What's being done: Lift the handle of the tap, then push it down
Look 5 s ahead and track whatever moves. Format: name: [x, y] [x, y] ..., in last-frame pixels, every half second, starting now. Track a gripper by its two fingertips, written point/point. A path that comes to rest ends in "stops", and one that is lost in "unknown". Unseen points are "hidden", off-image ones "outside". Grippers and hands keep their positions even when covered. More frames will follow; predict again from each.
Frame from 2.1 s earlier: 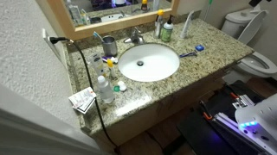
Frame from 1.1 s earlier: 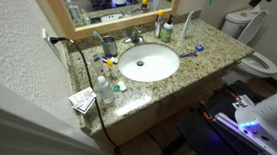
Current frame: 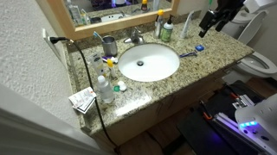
gripper: [216, 29]/[202, 35] [205, 27]/[193, 31] [205, 26]/[193, 31] [213, 19]/[199, 25] [212, 19]/[199, 24] [205, 19]/[192, 22] [187, 19]/[175, 21] [179, 26]/[168, 30] [161, 30]/[151, 34] [151, 30]/[140, 32] [145, 30]/[135, 32]

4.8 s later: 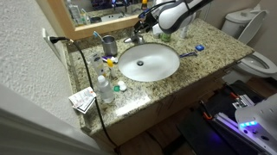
gripper: [146, 31]/[136, 33] [145, 31]/[135, 32] [138, 32]/[133, 32] [138, 31]/[134, 31] [136, 23]/[133, 22] [133, 9]/[129, 7] outside [165, 1]/[151, 1] [156, 21]/[143, 20] [150, 24]/[138, 23] [145, 21]/[133, 21]

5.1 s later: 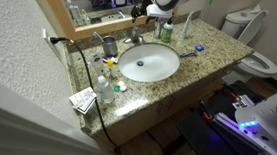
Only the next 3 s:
gripper: [146, 22]/[134, 22] [143, 25]/[130, 24] [143, 26]/[131, 25] [142, 29]/[132, 28] [138, 30]/[134, 30] [138, 31]/[134, 30] [142, 34]/[139, 34]

